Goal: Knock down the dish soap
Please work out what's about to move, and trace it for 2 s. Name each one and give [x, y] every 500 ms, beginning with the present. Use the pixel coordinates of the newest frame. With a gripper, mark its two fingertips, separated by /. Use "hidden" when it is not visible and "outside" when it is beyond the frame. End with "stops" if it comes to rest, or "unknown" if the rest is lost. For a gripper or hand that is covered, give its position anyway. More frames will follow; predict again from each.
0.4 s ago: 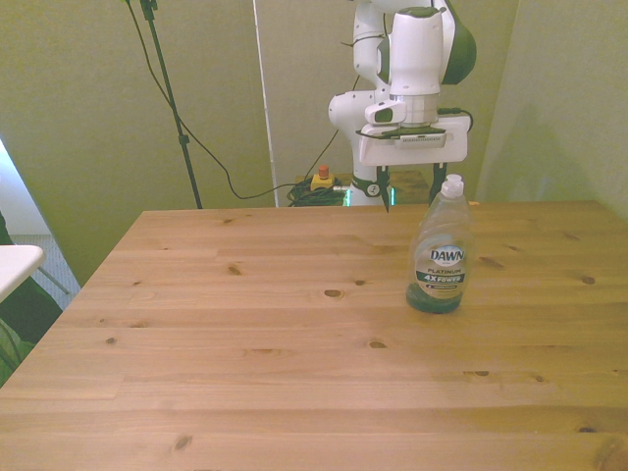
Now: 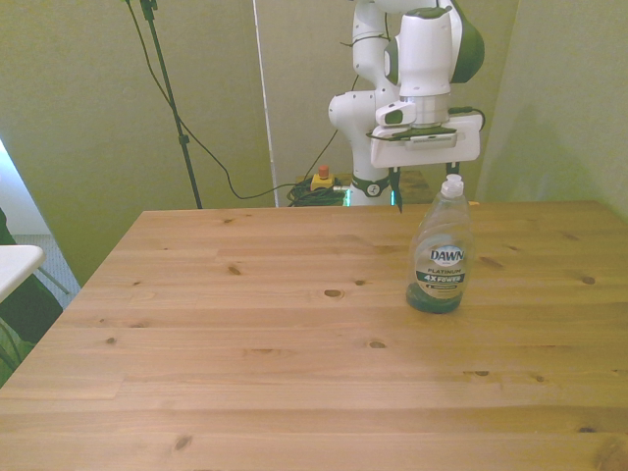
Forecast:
Dawn dish soap bottle: [442, 252] [442, 252] [446, 265] [451, 277] [454, 287]
robot gripper: [401, 213]/[446, 211] [425, 203]/[458, 200] [429, 225]/[452, 223] [434, 247]/[446, 246] [438, 265]/[442, 265]

